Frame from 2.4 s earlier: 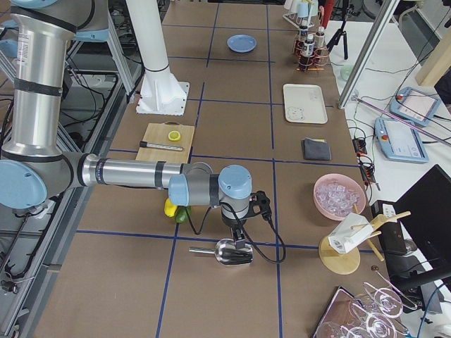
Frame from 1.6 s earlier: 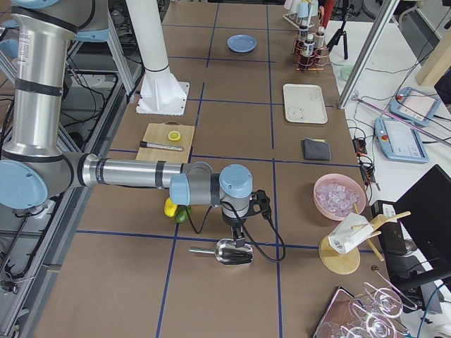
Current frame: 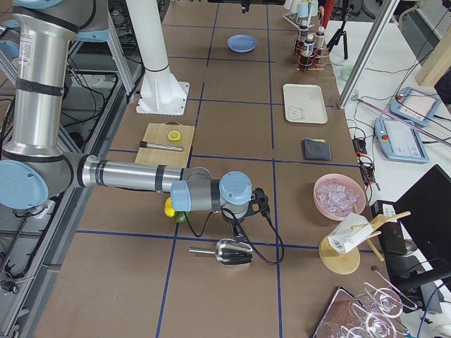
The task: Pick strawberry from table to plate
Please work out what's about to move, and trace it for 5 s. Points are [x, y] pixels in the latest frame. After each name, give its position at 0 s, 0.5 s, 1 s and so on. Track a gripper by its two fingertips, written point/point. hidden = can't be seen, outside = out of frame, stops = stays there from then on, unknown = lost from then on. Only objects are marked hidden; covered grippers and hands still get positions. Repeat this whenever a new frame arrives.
blue plate: [242, 44] [242, 44] [242, 44] [242, 44] [242, 44] [242, 45] [242, 46] [239, 60] [236, 78] [233, 96] [234, 98]
robot's left gripper: [248, 11]/[244, 13] [247, 22]/[244, 25] [248, 27]/[245, 31] [249, 31]/[247, 34] [247, 36]/[245, 39] [246, 39]/[246, 39] [247, 38]/[247, 38] [248, 40]/[248, 40] [240, 66]/[240, 66] [232, 89]/[232, 89] [232, 92]/[232, 92]

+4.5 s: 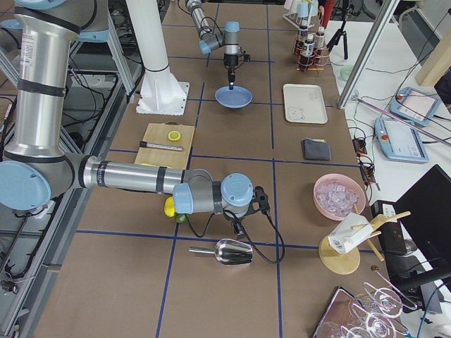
robot's left gripper: [232, 89]/[232, 90] [232, 92]/[232, 92] [232, 92]/[232, 92] [234, 91]/[234, 91] [235, 90]/[235, 91] [240, 79]/[243, 81] [243, 74]/[245, 76] stops
robot's right gripper: [230, 208]/[237, 231] [230, 208]/[237, 231] [230, 208]/[237, 231] [230, 208]/[237, 231] [230, 206]/[237, 228] [235, 188]/[239, 210] [236, 173]/[236, 192] [233, 171]/[232, 189] [229, 173]/[229, 190] [229, 180]/[228, 188] [230, 176]/[230, 182]

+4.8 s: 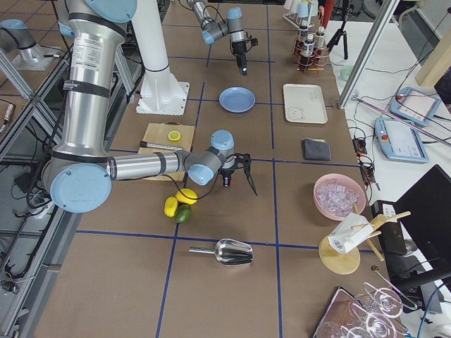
red strawberry: [228, 183] [234, 161] [241, 138] [240, 107] [238, 95] [238, 97] [238, 98] [238, 99] [237, 100] hidden hidden
robot's left gripper: [243, 74]/[245, 76] [244, 72]/[247, 73] [249, 59]/[249, 62] [251, 32]/[247, 37] [248, 19]/[245, 25] stops
robot's right gripper: [229, 179]/[229, 186] [233, 164]/[234, 171] [243, 131]/[243, 137] [240, 100]/[239, 105] [239, 93]/[238, 98] [237, 97]/[235, 101] [238, 97]/[236, 101] [238, 98]/[236, 102] [238, 99]/[236, 103] [238, 97]/[235, 104] [242, 89]/[237, 100]

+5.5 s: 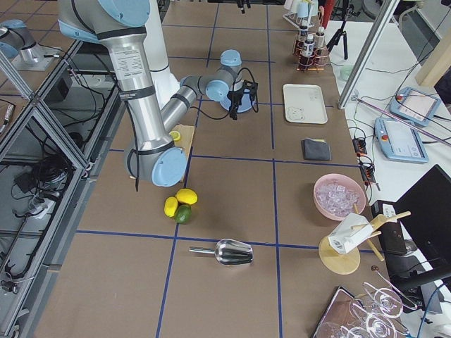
robot's left gripper: [250, 9]/[245, 14] outside/[247, 2] outside outside outside outside outside stops
robot's right gripper: [239, 105]/[235, 118] [244, 141]/[242, 159] [247, 193]/[250, 216] [241, 206]/[246, 230] [239, 206]/[245, 231] [241, 208]/[246, 232] [248, 206]/[254, 230] [252, 201]/[259, 224] [253, 197]/[259, 221] stops

